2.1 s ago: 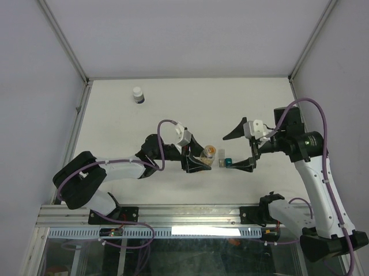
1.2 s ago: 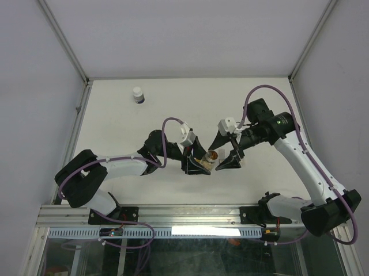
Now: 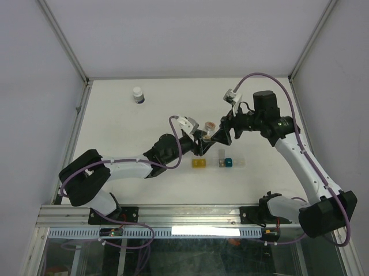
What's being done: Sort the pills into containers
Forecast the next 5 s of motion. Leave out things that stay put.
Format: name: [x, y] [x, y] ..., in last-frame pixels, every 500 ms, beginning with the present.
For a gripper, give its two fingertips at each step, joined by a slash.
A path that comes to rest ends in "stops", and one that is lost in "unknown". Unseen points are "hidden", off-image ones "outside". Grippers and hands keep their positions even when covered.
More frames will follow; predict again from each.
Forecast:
clear pill bottle: [209, 131] [209, 145] [209, 159] [209, 159] [210, 157] [211, 154] [213, 153] [218, 150] [221, 123] [219, 100] [219, 99]
robot's left gripper: [207, 133]/[215, 140] [205, 145]/[209, 154] [213, 161]/[212, 171] [214, 161]/[212, 171] [214, 158]/[213, 168] [212, 152]/[215, 162] [212, 151]/[215, 162] [202, 139]/[209, 157] [179, 138]/[191, 150] [171, 145]/[182, 159] [177, 149]/[185, 165]
robot's right gripper: [211, 138]/[219, 126] [221, 152]/[221, 129] [214, 164]/[209, 144] [211, 164]/[207, 152] [210, 160]/[208, 151] [209, 155]/[208, 146] [211, 154]/[210, 145] [218, 152]/[218, 144] [219, 116]/[223, 111] [216, 92]/[222, 90] [212, 95]/[224, 89]

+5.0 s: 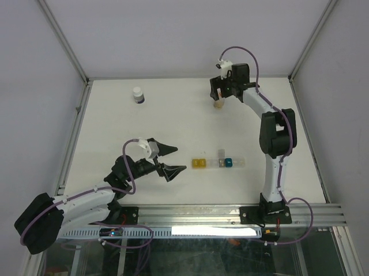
robot's left gripper: [178, 149]/[186, 166] [195, 155]/[199, 178] [202, 154]/[206, 174] [202, 154]/[205, 172] [203, 155]/[206, 173] [203, 154]/[206, 172] [204, 155]/[206, 171] [204, 159]/[205, 170] stops
robot's right gripper: [212, 95]/[225, 89] [219, 123]/[228, 111] [224, 140]/[228, 137] [225, 142]/[229, 140] [226, 142]/[229, 140] [225, 142]/[229, 140] [225, 143]/[228, 141] [225, 145]/[227, 144] [224, 147]/[225, 147] [223, 151]/[223, 150] [223, 162]/[223, 161]

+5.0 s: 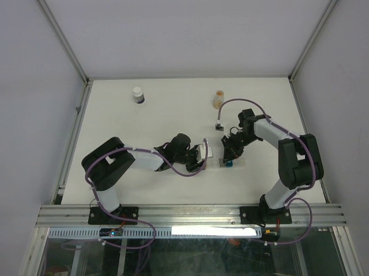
robot's left gripper: [204, 161]/[205, 168] [204, 161]/[205, 168] [204, 161]/[205, 168] [208, 153]/[211, 167] [198, 138]/[205, 153] [190, 138]/[197, 155] [186, 140]/[193, 157] [185, 142]/[192, 160] [184, 145]/[191, 163] [185, 148]/[191, 166] [193, 158]/[198, 178]
robot's right gripper: [223, 162]/[224, 161] [222, 160]/[222, 160] [221, 162]/[221, 162] [224, 153]/[224, 152] [225, 150]/[226, 149] [225, 151]/[226, 148] [224, 153]/[225, 147] [224, 158]/[224, 150] [225, 161]/[225, 149] [226, 165]/[226, 148] [226, 171]/[225, 152]

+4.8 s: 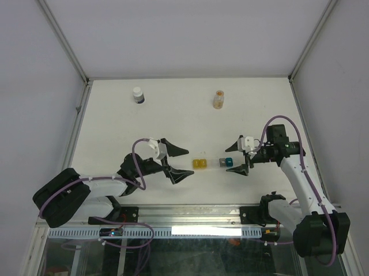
robot's left gripper: [189, 152]/[194, 171] [195, 162]/[199, 183] [197, 155]/[202, 175] [188, 145]/[196, 162] [188, 120]/[196, 132] [191, 152]/[197, 169] [198, 158]/[201, 179] [198, 155]/[202, 174] [198, 157]/[201, 173] [198, 156]/[202, 173] [195, 143]/[201, 162]
robot's right gripper: [226, 169]/[225, 151] [227, 173]/[225, 155] [226, 173]/[224, 155] [226, 170]/[225, 152] [225, 168]/[225, 150] [224, 167]/[225, 150] [221, 173]/[219, 155] [218, 170]/[215, 153] [217, 170]/[214, 154] [217, 170]/[214, 154] [219, 161]/[220, 144]

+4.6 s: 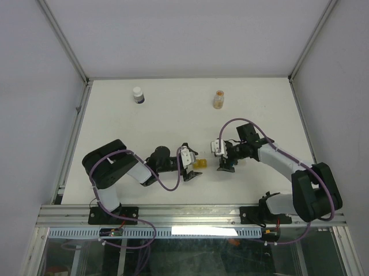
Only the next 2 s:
robot's left gripper: [198, 154]/[202, 172] [192, 140]/[198, 158] [176, 118]/[185, 131] [173, 113]/[184, 124] [173, 115]/[183, 127]
robot's right gripper: [217, 169]/[215, 153] [220, 158]/[222, 141] [232, 124]/[249, 110] [246, 107]/[269, 98] [246, 109]/[268, 100]

